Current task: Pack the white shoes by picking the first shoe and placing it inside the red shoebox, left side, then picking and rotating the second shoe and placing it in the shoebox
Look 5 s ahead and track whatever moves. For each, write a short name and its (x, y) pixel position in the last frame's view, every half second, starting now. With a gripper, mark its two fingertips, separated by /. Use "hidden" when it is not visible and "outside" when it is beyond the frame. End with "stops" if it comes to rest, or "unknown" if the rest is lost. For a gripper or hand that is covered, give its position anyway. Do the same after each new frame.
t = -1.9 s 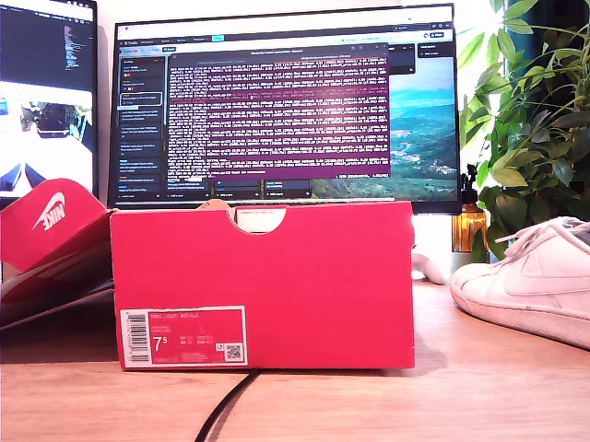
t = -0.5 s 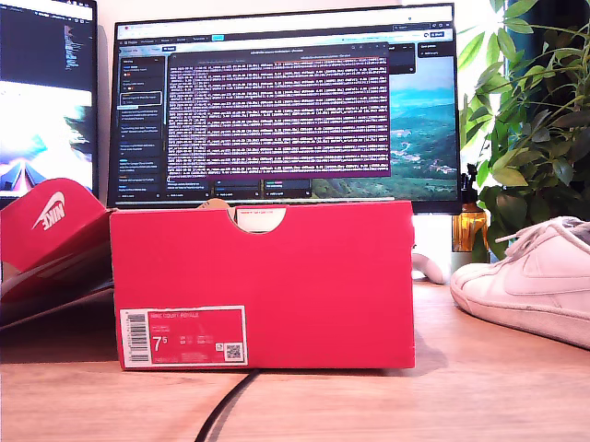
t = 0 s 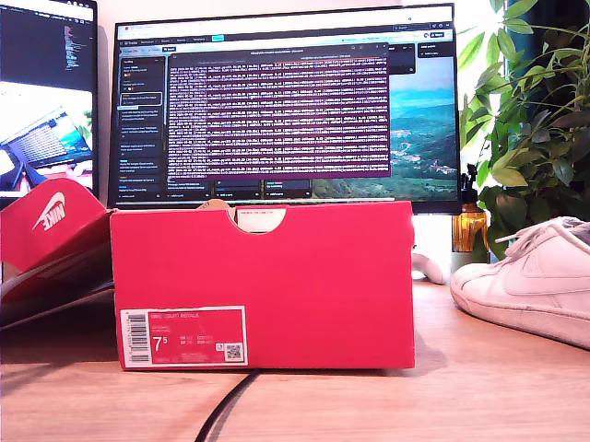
white sneaker: (557, 284) (557, 284) (557, 284) (557, 284) (557, 284) (558, 279) (555, 243) (438, 163) (313, 104) (273, 180) (254, 225)
left gripper: outside (33, 158)/(38, 152) (70, 268)/(76, 262) (95, 264)/(100, 258) (106, 262)/(111, 256) stops
right gripper: outside outside outside (564, 225)/(588, 214) (572, 259)/(588, 236) (576, 288)/(588, 260) (538, 250)/(562, 232) (406, 139)/(434, 133) (278, 66)/(308, 72) (235, 147)/(264, 152) (218, 194)/(247, 198)

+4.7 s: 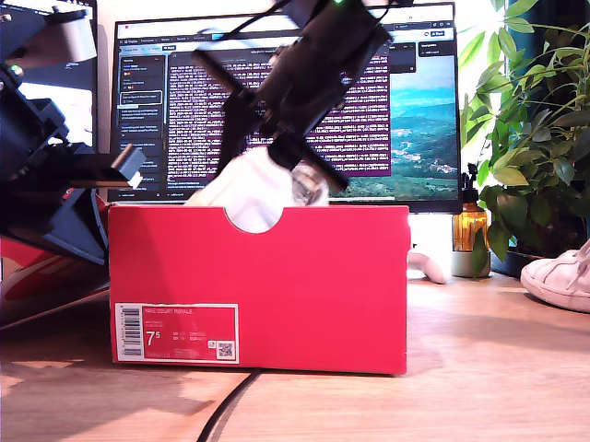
white sneaker: (256, 210) (253, 236) (248, 257) (242, 263) stops
right gripper: (218, 180)/(247, 184) (219, 204)/(247, 207) (219, 221)/(245, 226) (236, 189)/(266, 206) (367, 113)/(416, 121) (518, 168)/(573, 163) outside outside outside outside outside

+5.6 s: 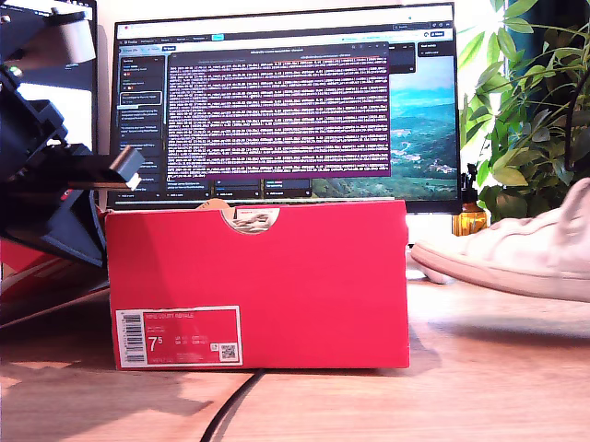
white sneaker: (549, 252) (521, 148) (450, 78) (360, 88) (335, 146) (338, 213) (347, 234) hidden hidden hidden hidden
left gripper: (101, 267)/(107, 261) (101, 267)/(107, 261) (101, 267)/(107, 261) (101, 267)/(107, 261) (101, 267)/(107, 261) (101, 266)/(107, 260) (101, 265)/(108, 259) (100, 265)/(107, 259) (100, 265)/(107, 259) (98, 269)/(104, 262) (87, 267)/(92, 260)
right gripper: outside outside (510, 50)/(525, 46) (399, 57)/(414, 53) (354, 107)/(367, 104) (345, 173)/(355, 170) (350, 196)/(361, 191) (334, 199)/(346, 192) (314, 194)/(323, 190) (306, 194)/(311, 191) (331, 206)/(336, 203)

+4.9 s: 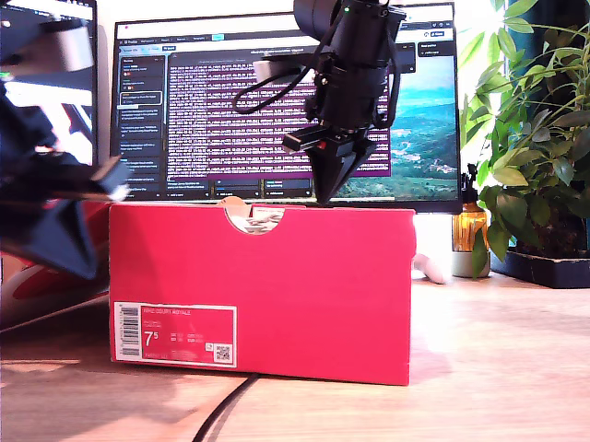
left gripper: (90, 279)/(96, 273) (72, 217)/(77, 212) (92, 160)/(98, 154) (66, 134)/(72, 129) (40, 128)/(44, 124) outside outside outside outside outside outside
right gripper: (321, 204)/(325, 202) (373, 210)/(379, 207) (410, 177)/(416, 174) (466, 146)/(471, 143) (542, 118)/(549, 115) outside outside outside outside outside outside

